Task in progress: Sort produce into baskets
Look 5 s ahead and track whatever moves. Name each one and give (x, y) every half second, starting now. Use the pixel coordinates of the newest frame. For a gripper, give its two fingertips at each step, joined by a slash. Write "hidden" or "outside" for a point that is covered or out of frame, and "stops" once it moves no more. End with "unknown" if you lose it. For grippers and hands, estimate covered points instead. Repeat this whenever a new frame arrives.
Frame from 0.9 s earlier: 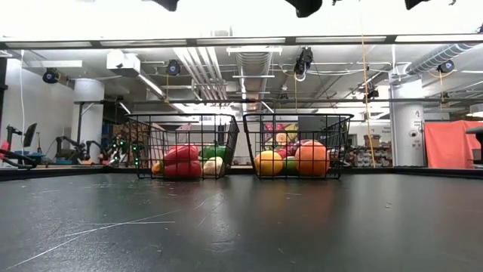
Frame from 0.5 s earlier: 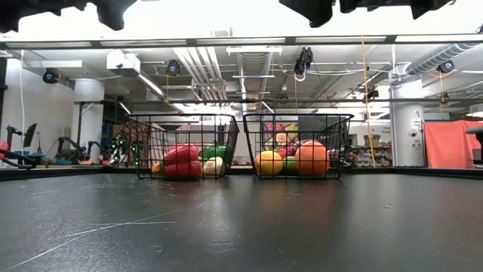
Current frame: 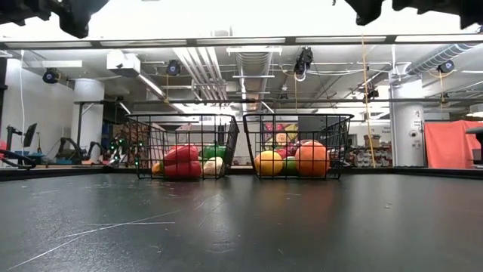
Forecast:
left gripper: outside (110, 13)/(85, 0) (118, 31)/(90, 10) (122, 43)/(94, 15) (122, 44)/(94, 13) stops
right gripper: outside outside outside (388, 12)/(422, 0) (386, 16)/(415, 0) (383, 21)/(409, 0) stops

